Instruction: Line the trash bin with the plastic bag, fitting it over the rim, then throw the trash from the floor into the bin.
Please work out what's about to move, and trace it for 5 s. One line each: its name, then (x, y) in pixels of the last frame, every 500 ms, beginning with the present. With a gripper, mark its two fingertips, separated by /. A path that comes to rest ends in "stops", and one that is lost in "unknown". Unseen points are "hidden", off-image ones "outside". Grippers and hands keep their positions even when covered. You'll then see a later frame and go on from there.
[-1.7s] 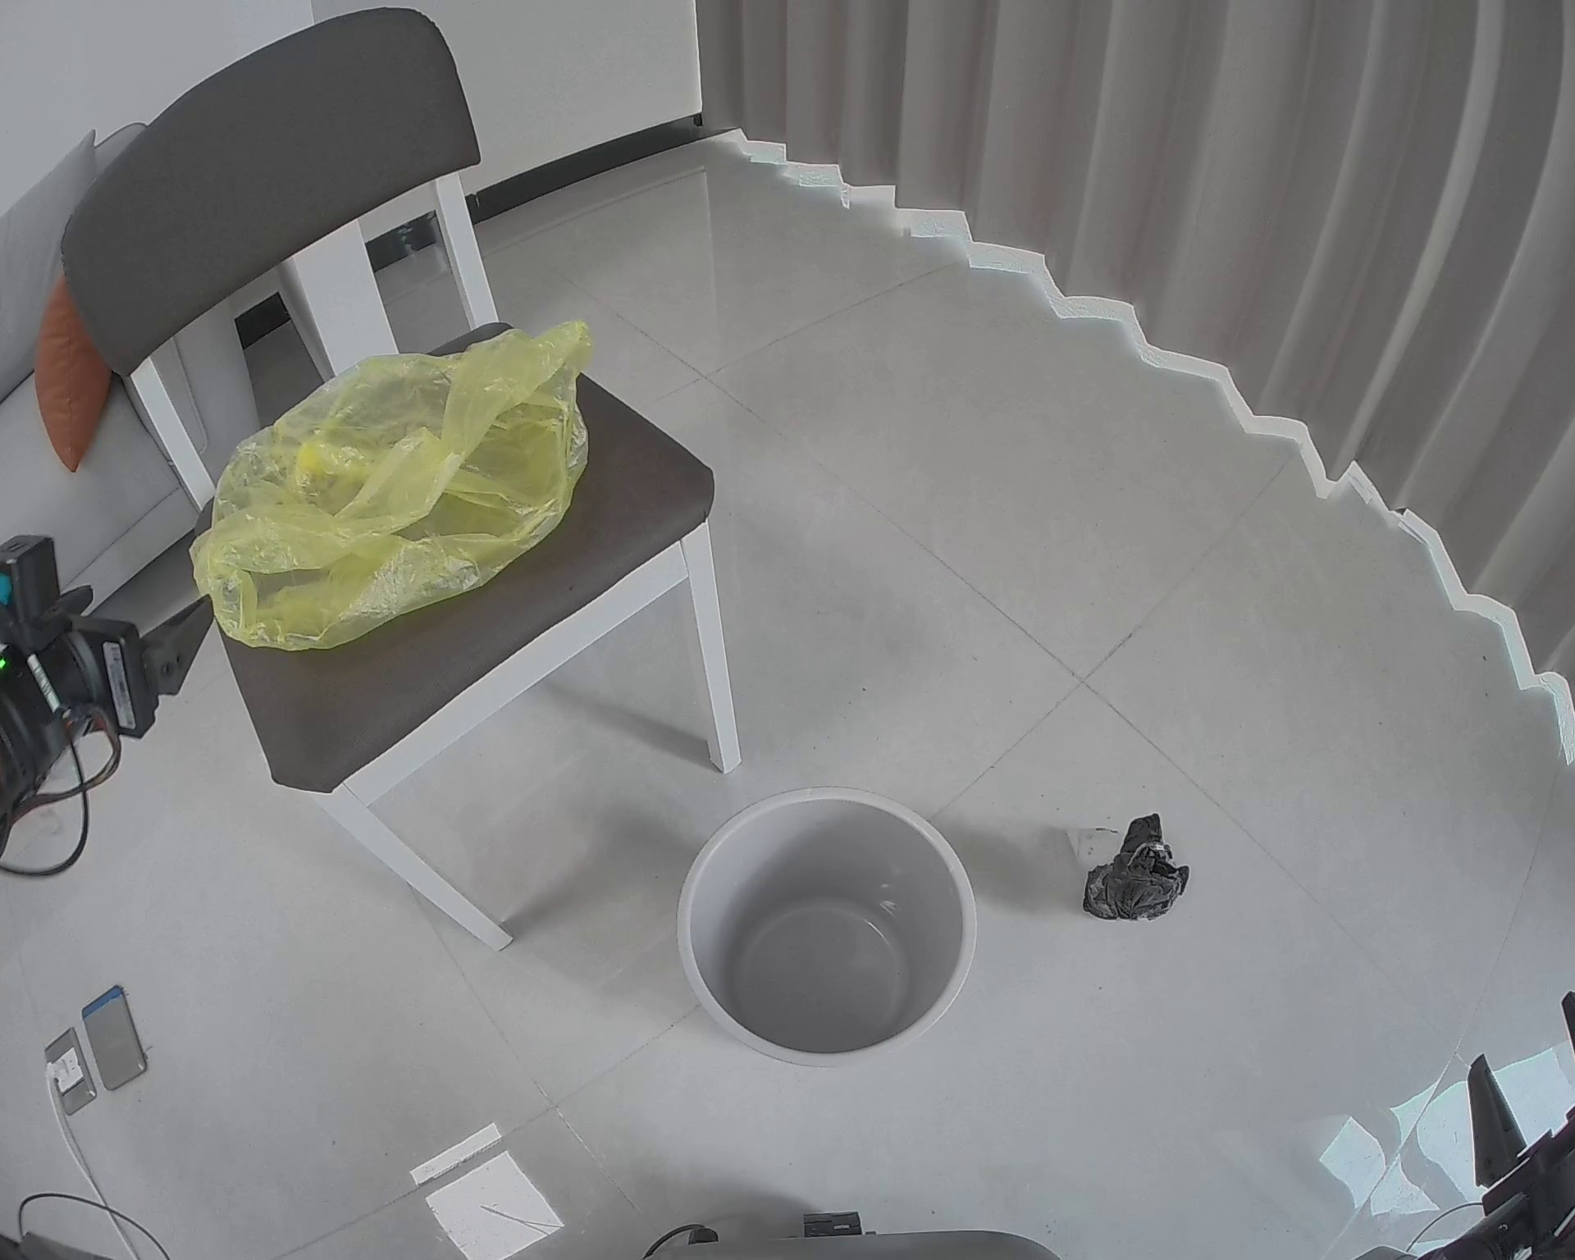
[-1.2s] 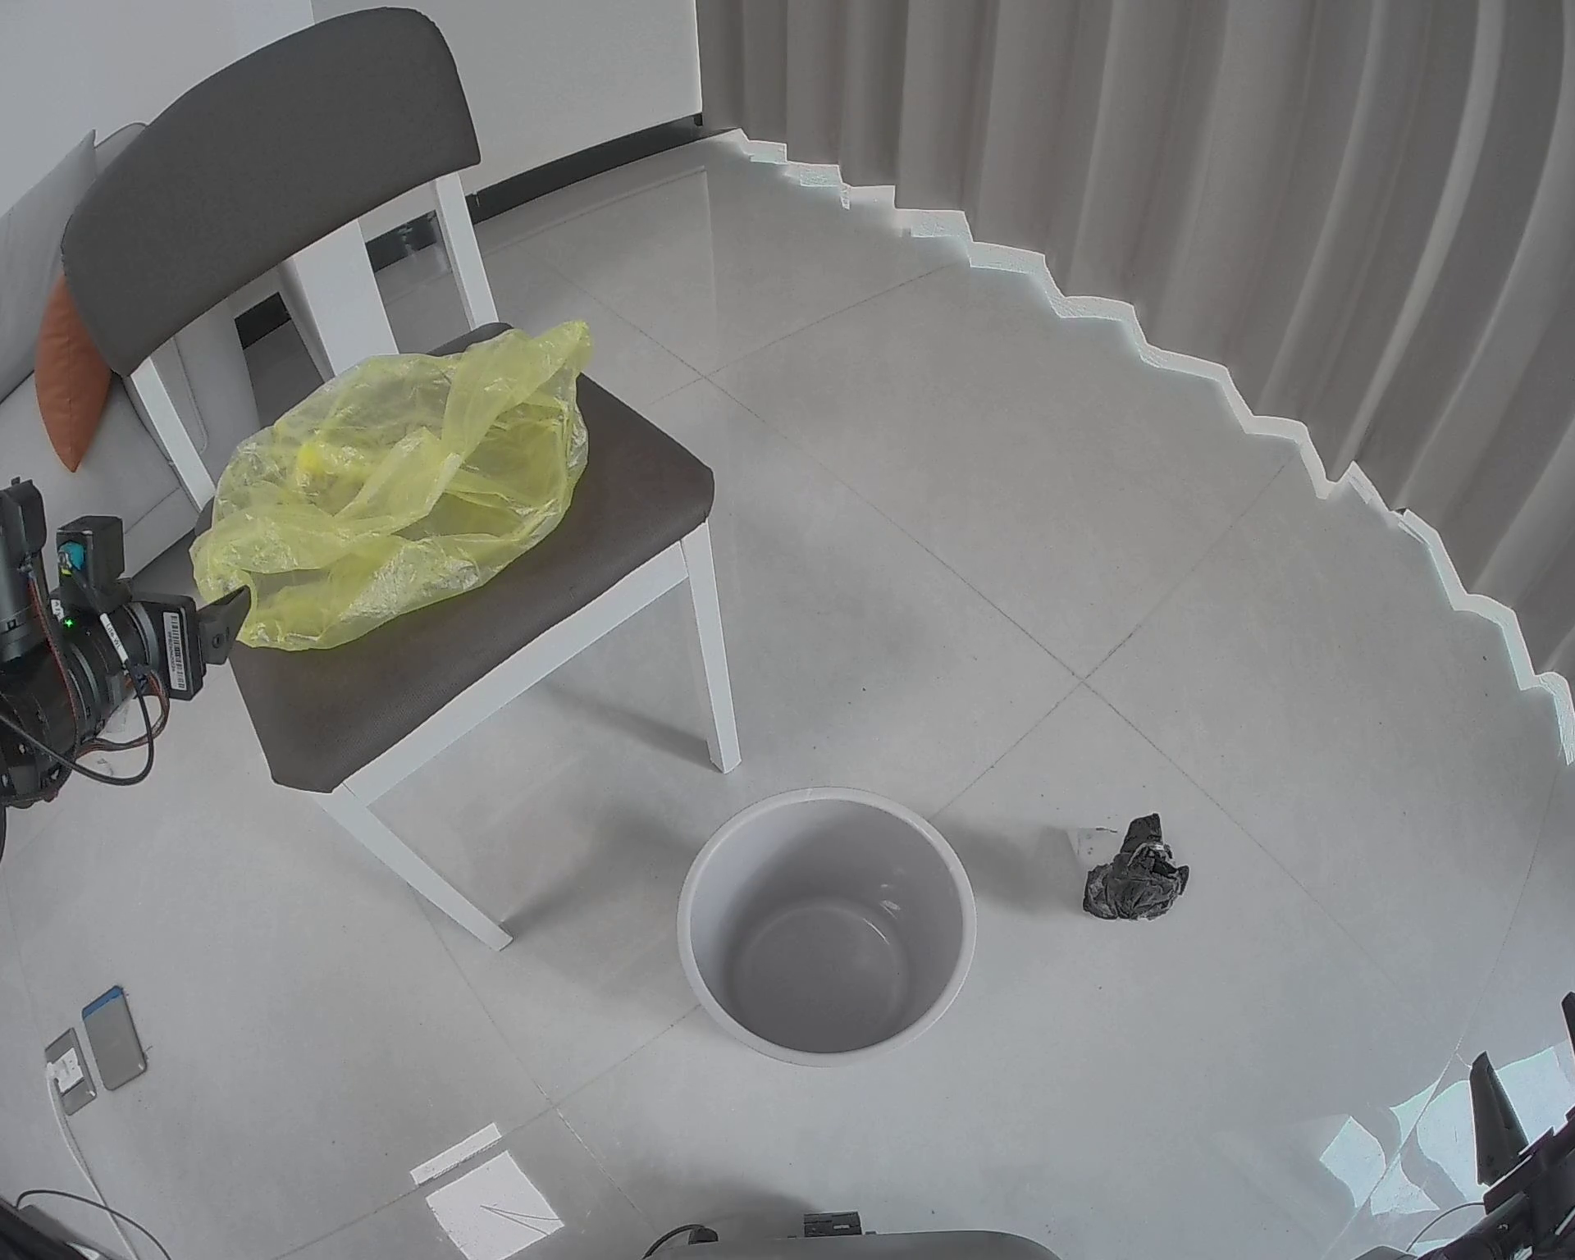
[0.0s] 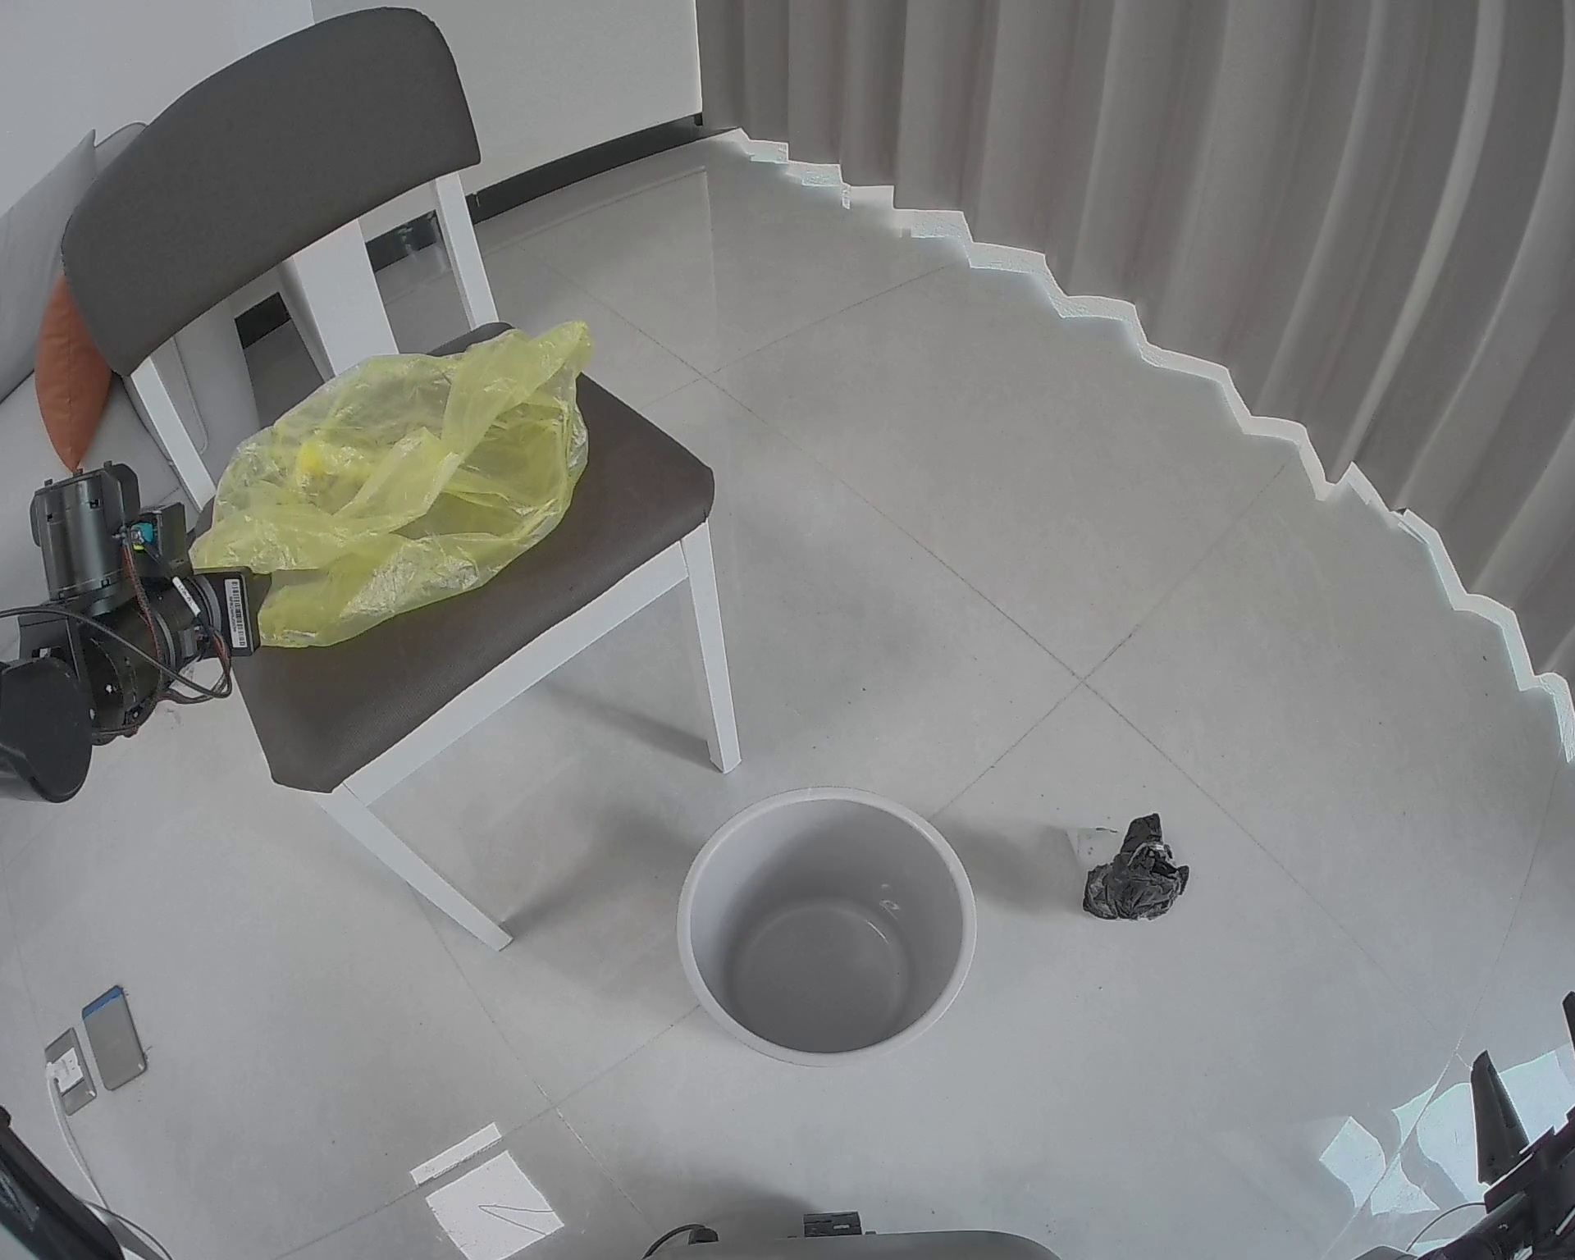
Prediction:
yellow plastic bag: (399, 490) (417, 479) (505, 500) (698, 570) (800, 714) (823, 728) (828, 704) (831, 674) (859, 654) (874, 622) (904, 694)
robot's left gripper: (204, 587)/(264, 585) (253, 563)/(259, 563) (357, 420)/(364, 420) (558, 450)/(567, 455) (622, 567)/(631, 579) (623, 425)/(632, 437) (641, 374)/(651, 385) (663, 325)/(673, 335) (700, 297)/(711, 306) (716, 276)/(727, 285) (700, 446)/(710, 450)
robot's right gripper: (1488, 1052)/(1569, 998) (1508, 1036)/outside outside (1573, 664)/outside (1487, 604)/(1535, 591) (1368, 803)/(1423, 747) (1322, 942)/(1375, 844) (1265, 929)/(1328, 825) (1171, 885)/(1249, 792) (1182, 857)/(1191, 847) (1190, 801)/(1194, 797)

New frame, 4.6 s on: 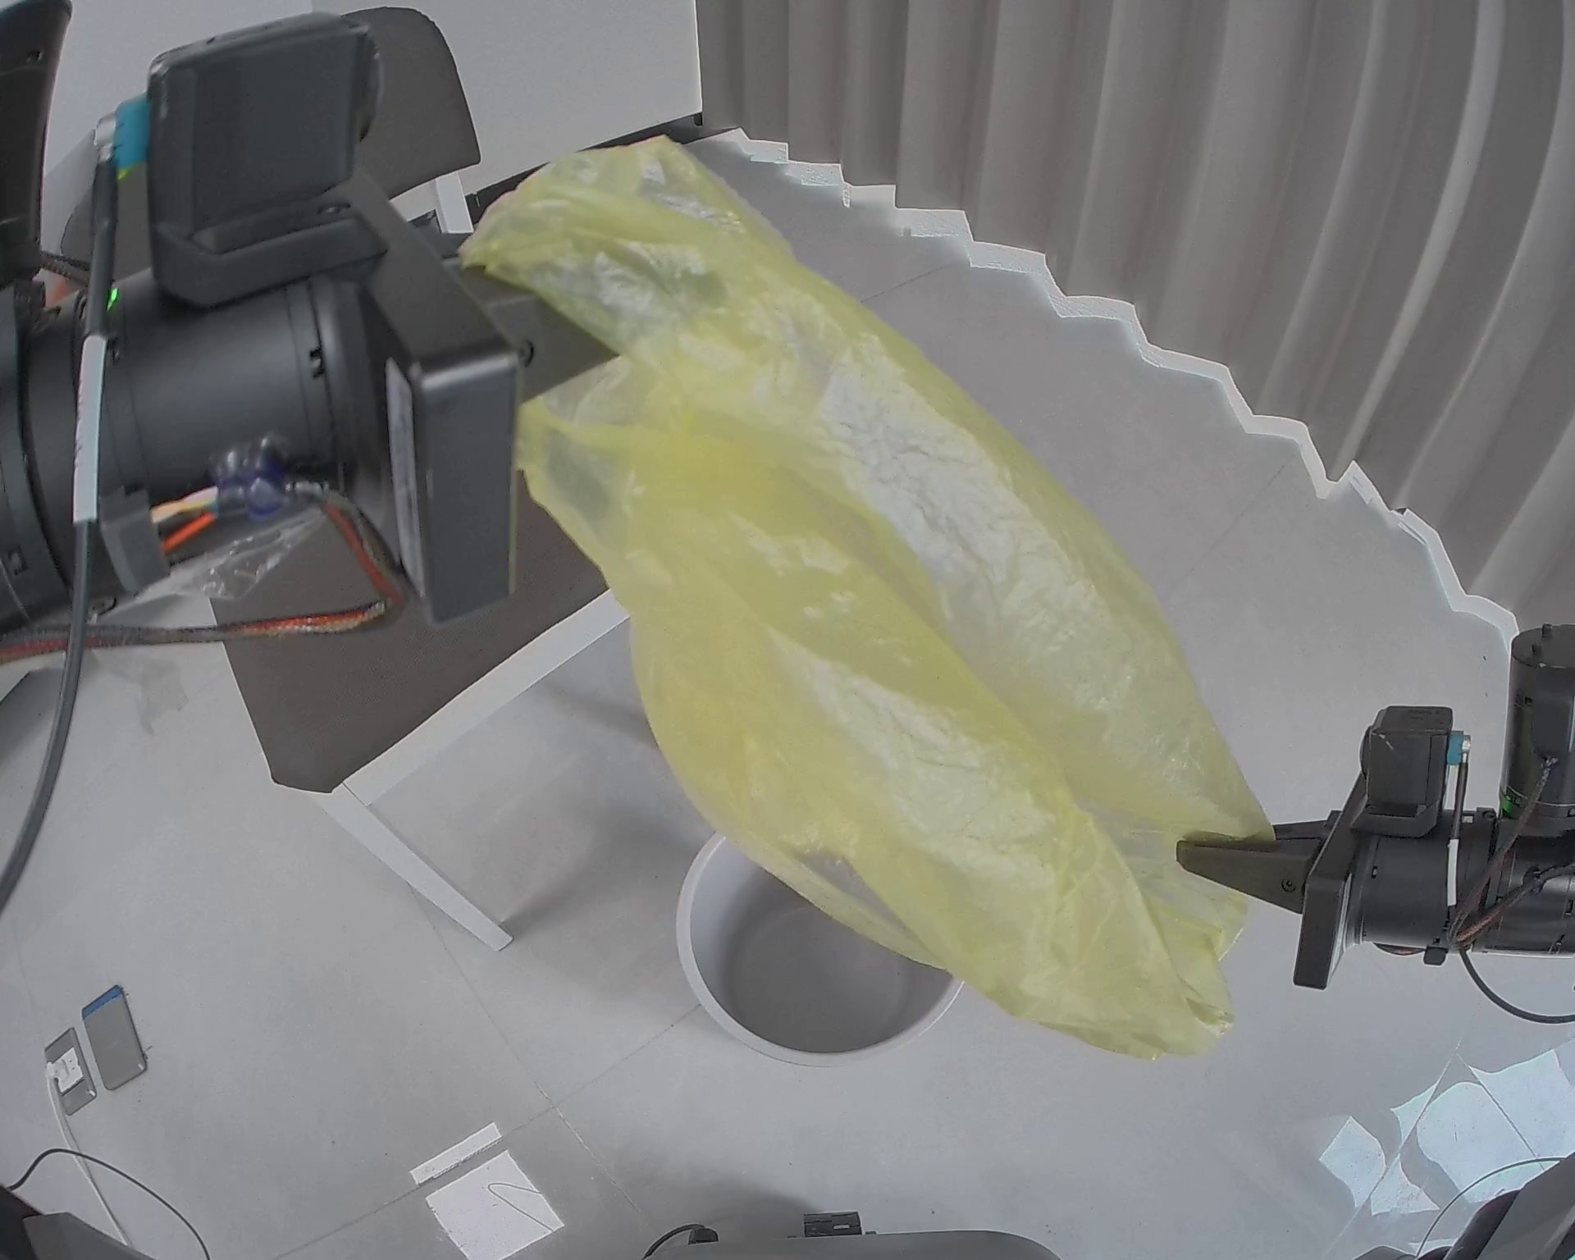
yellow plastic bag: (876, 615) (911, 714) (893, 852) (892, 918) (906, 973) (920, 1001) (900, 985) (856, 956) (829, 937) (815, 927) (805, 923)
robot's left gripper: (712, 283)/(723, 291) (700, 512)/(710, 517) (714, 739)/(722, 743) (749, 825)/(757, 827) (776, 924)/(783, 926) (750, 965)/(758, 967) (749, 947)/(756, 948) (672, 942)/(679, 943) (661, 923)/(667, 924) (633, 877)/(639, 877) (621, 905)/(626, 905)
robot's right gripper: (1184, 848)/(1188, 844) (1182, 796)/(1187, 793) (1108, 832)/(1113, 829) (1060, 884)/(1065, 882) (1084, 935)/(1089, 932) (1111, 935)/(1116, 932) (1077, 922)/(1082, 920) (1047, 875)/(1051, 873) (1020, 862)/(1024, 860) (990, 830)/(995, 829) (980, 841)/(984, 839)

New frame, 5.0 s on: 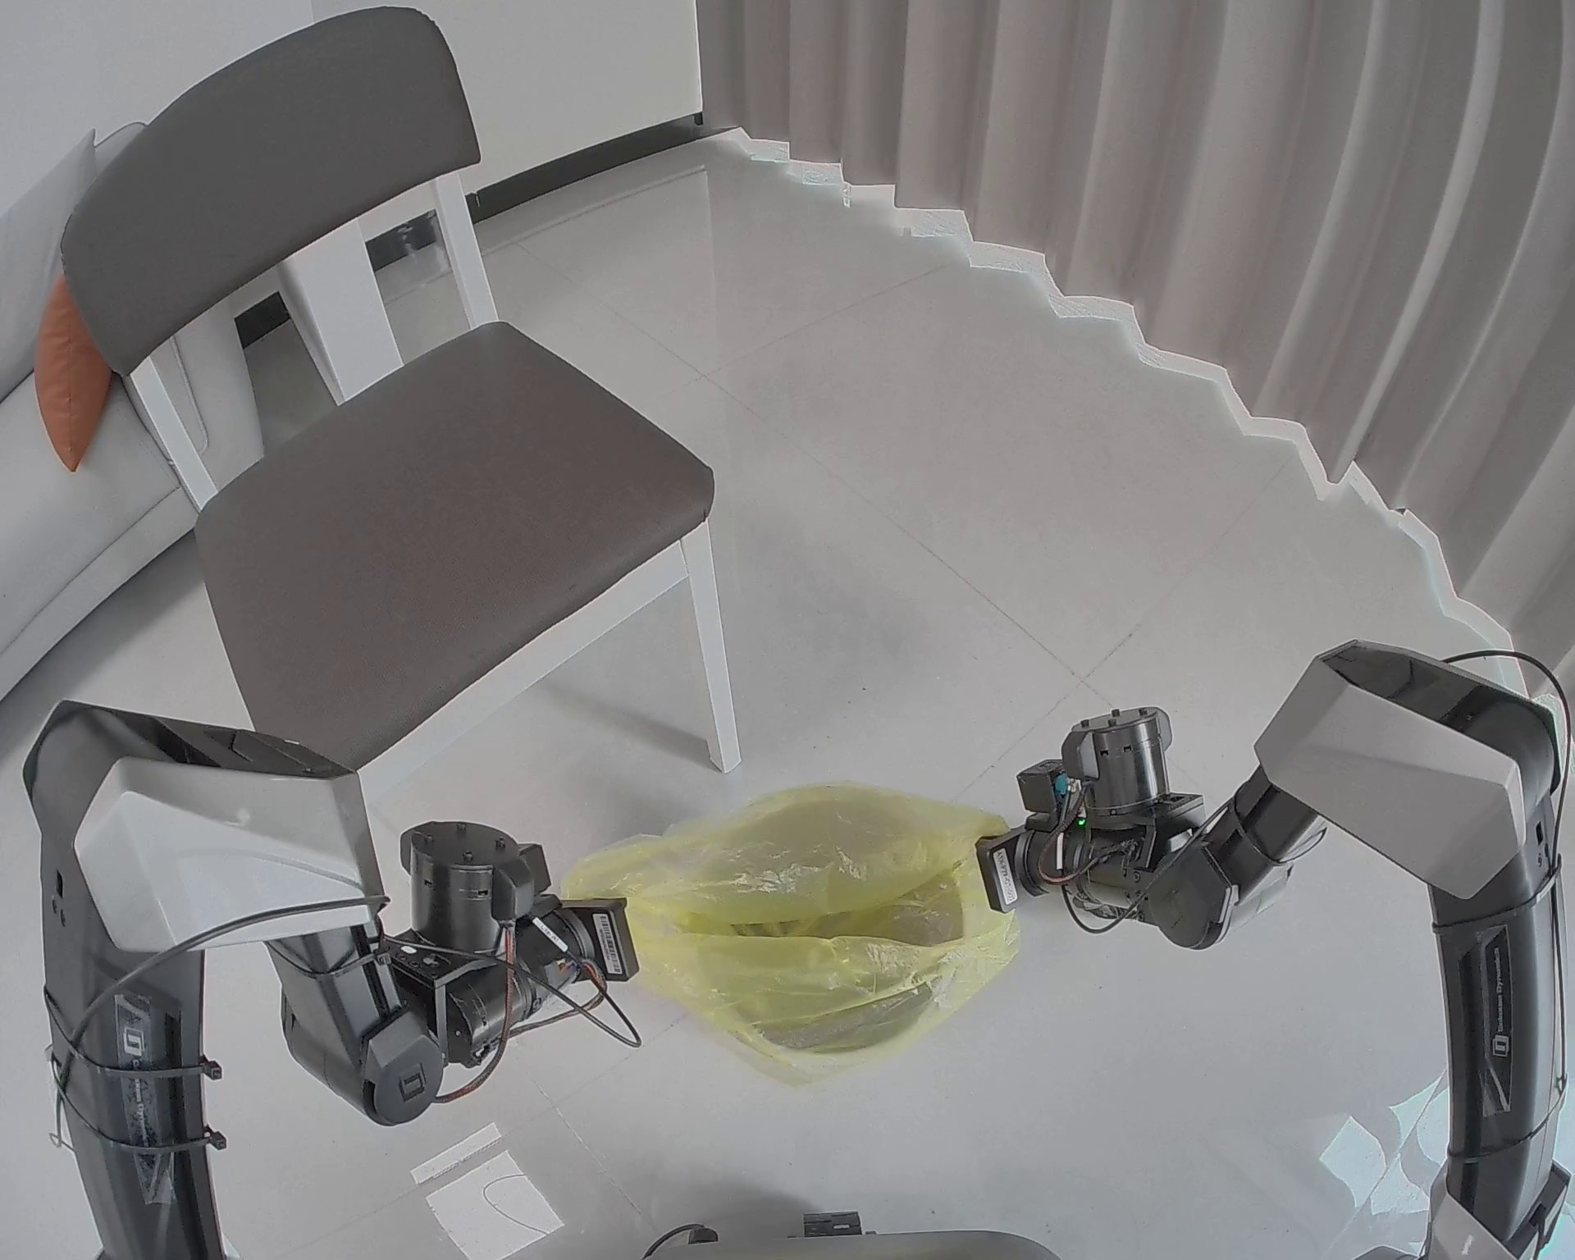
robot's left gripper: (619, 902)/(625, 902) (634, 891)/(639, 892) (626, 925)/(631, 925) (636, 923)/(642, 924) (622, 922)/(656, 924) (569, 926)/(675, 933) (548, 921)/(656, 930) (573, 853)/(676, 854) (540, 823)/(638, 816) (508, 809)/(611, 801) (518, 822)/(626, 821)
robot's right gripper: (980, 840)/(984, 839) (972, 837)/(977, 835) (962, 855)/(1008, 834) (1006, 837)/(1096, 801) (1030, 815)/(1123, 779) (1032, 805)/(1126, 769) (1039, 800)/(1132, 764) (1055, 801)/(1148, 766) (1058, 792)/(1149, 758) (987, 776)/(1077, 741) (914, 775)/(1001, 741)

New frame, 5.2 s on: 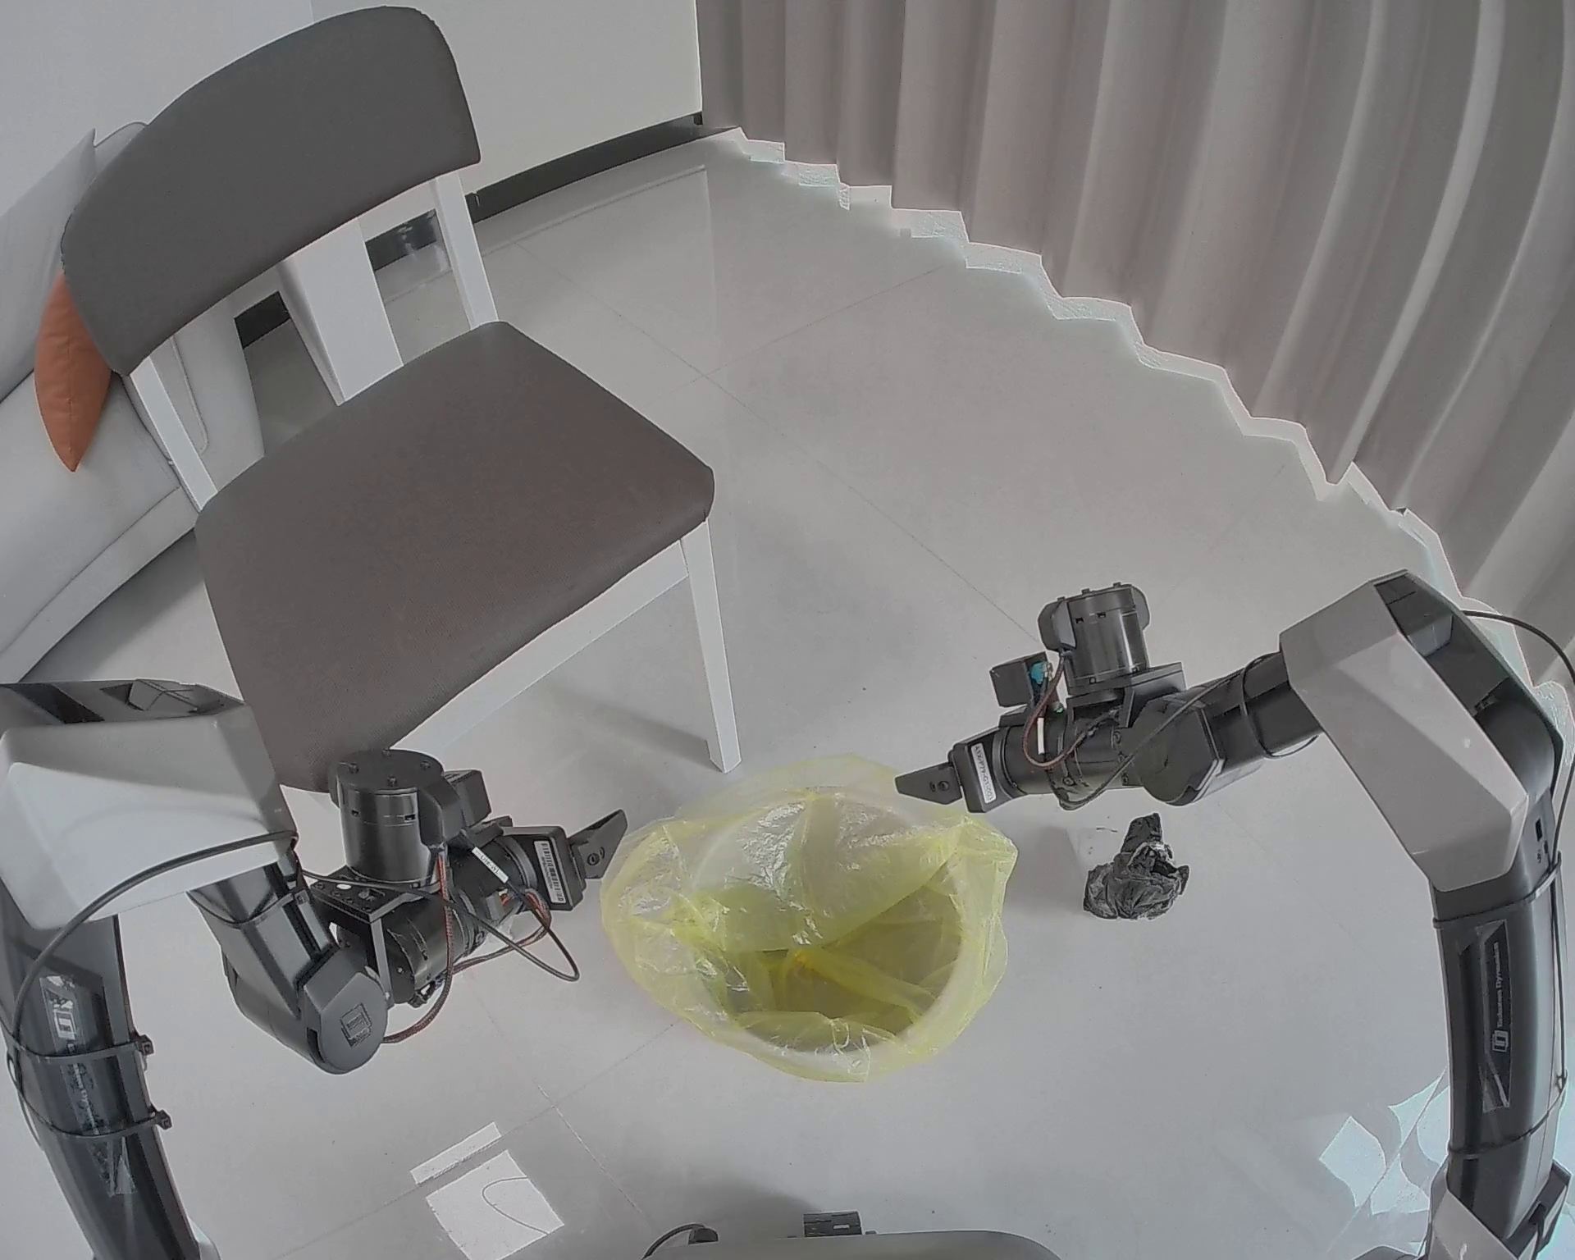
robot's left gripper: (515, 827)/(623, 827) (519, 828)/(627, 827) (517, 830)/(624, 830) (516, 836)/(623, 835) (516, 848)/(623, 848) (518, 857)/(624, 858) (519, 860)/(625, 861) (521, 864)/(626, 865) (526, 881)/(630, 883) (528, 882)/(631, 884) (553, 878)/(653, 880)
robot's right gripper: (901, 779)/(986, 745) (891, 803)/(967, 771) (929, 773)/(933, 771) (930, 769)/(938, 766) (881, 812)/(962, 777) (906, 812)/(930, 801) (913, 778)/(917, 777) (897, 772)/(901, 771) (900, 833)/(904, 832) (882, 806)/(947, 782) (938, 792)/(1019, 765)

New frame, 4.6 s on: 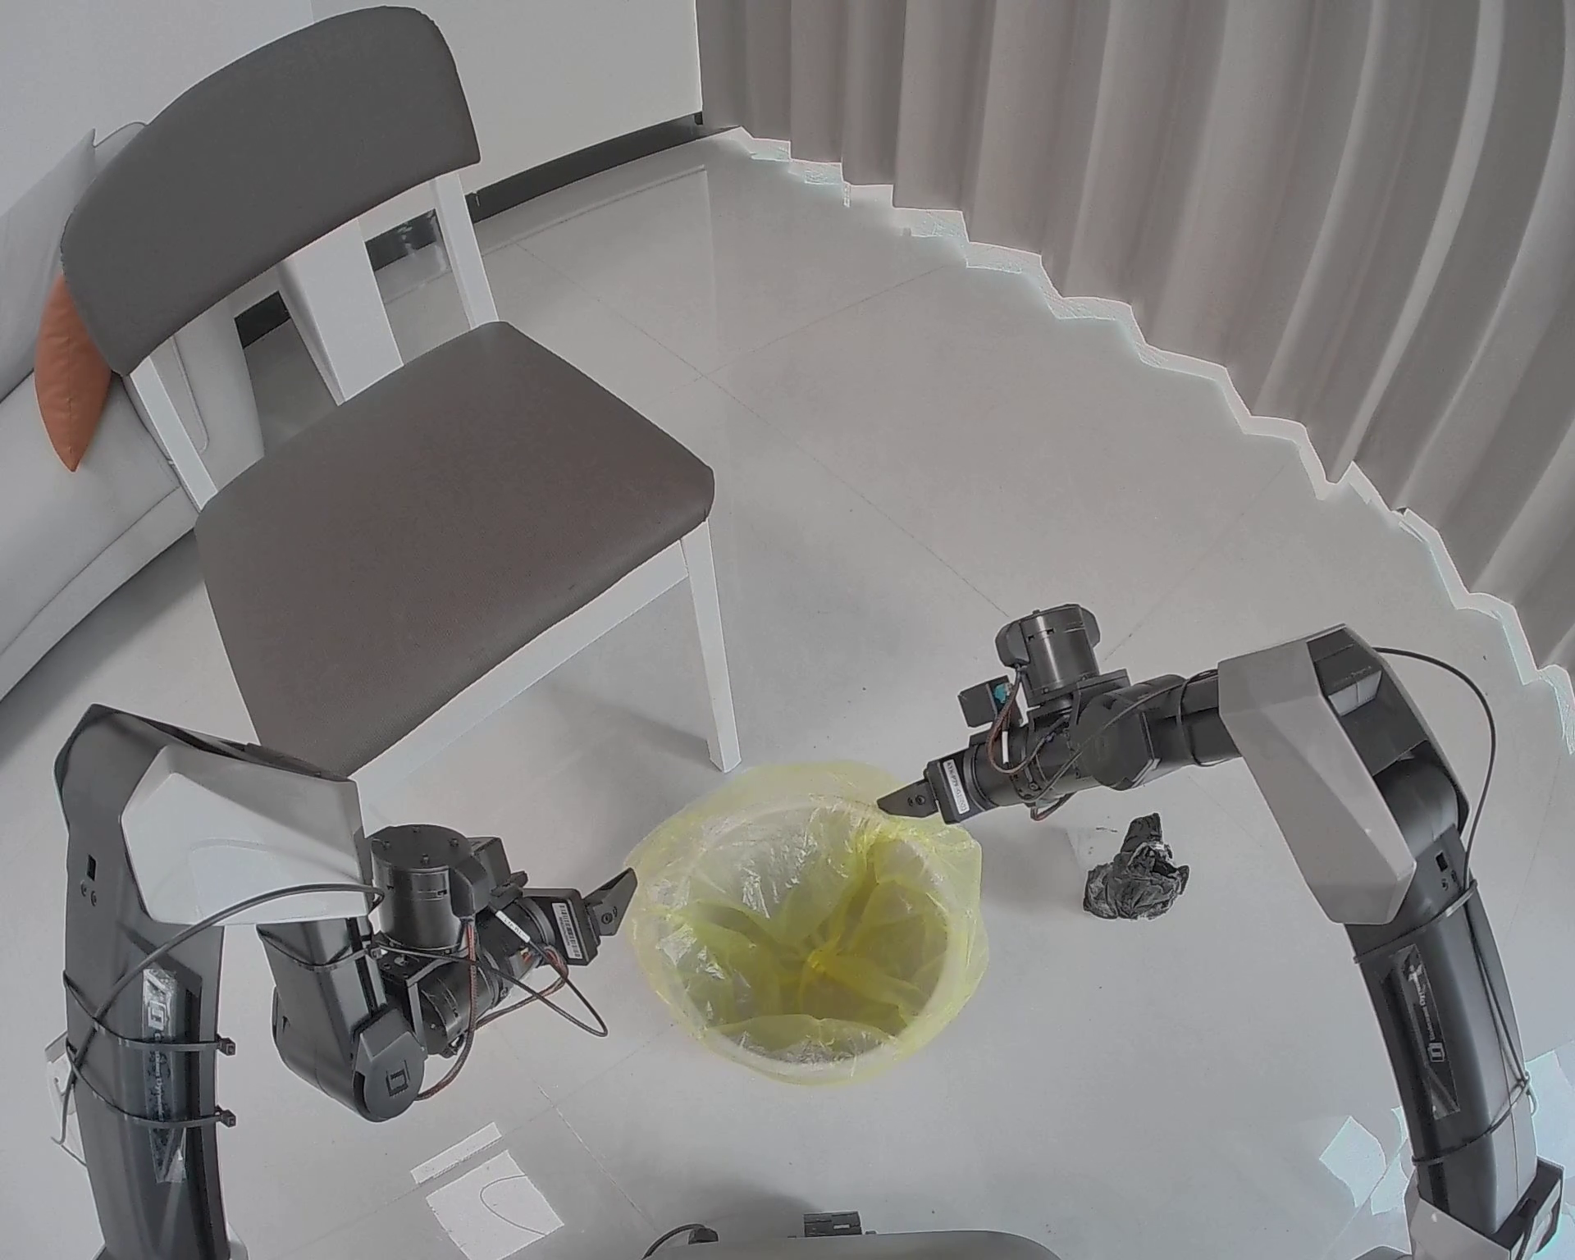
robot's left gripper: (530, 881)/(633, 883) (559, 879)/(659, 881) (581, 886)/(678, 890) (630, 891)/(635, 891) (651, 912)/(656, 913) (660, 916)/(665, 917) (589, 917)/(681, 920) (561, 908)/(656, 909) (531, 891)/(626, 888) (520, 887)/(615, 885) (513, 880)/(608, 877)
robot's right gripper: (885, 803)/(963, 775) (955, 787)/(1037, 760) (1004, 764)/(1086, 737) (1013, 765)/(1096, 736) (1017, 806)/(1099, 773) (1015, 829)/(1096, 795) (1008, 833)/(1089, 801) (980, 831)/(1060, 812) (955, 834)/(1032, 816) (944, 844)/(1016, 825) (972, 832)/(975, 832)

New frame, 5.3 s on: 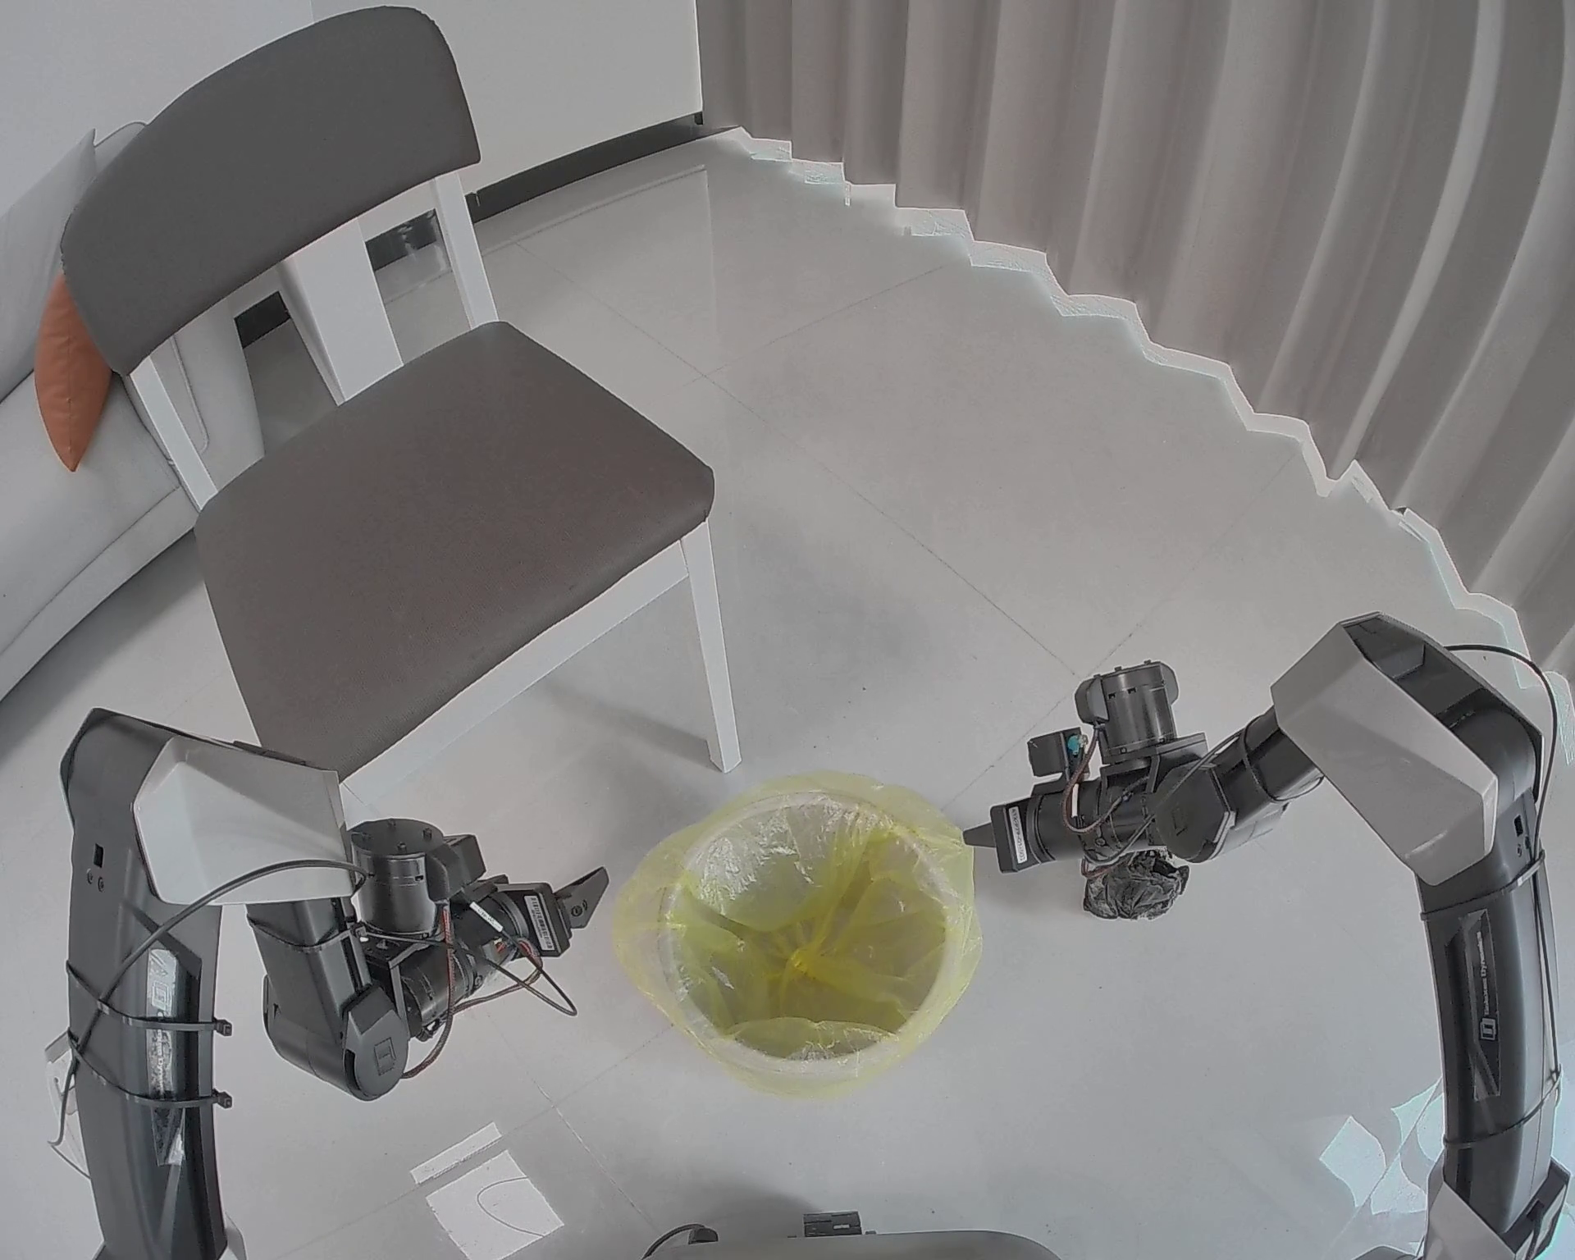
crumpled black trash: (1134, 874) (1134, 874) (1134, 874) (1134, 874) (1134, 874) (1134, 874) (1134, 874) (1134, 874) (1126, 866) (1068, 800) (960, 746)
robot's left gripper: (511, 884)/(606, 881) (509, 879)/(604, 876) (510, 873)/(604, 870) (510, 875)/(605, 872) (514, 877)/(609, 876) (509, 880)/(603, 879) (503, 868)/(599, 867) (494, 854)/(593, 853) (490, 854)/(587, 852) (489, 864)/(587, 862) (487, 877)/(585, 875)
robot's right gripper: (968, 835)/(971, 834) (934, 853)/(938, 852) (923, 862)/(926, 861) (927, 861)/(981, 849) (1024, 817)/(1098, 800) (1099, 814)/(1172, 790) (1102, 845)/(1174, 816) (1106, 875)/(1172, 845) (1134, 864)/(1138, 862) (1099, 755)/(1103, 753) (953, 763)/(958, 758)

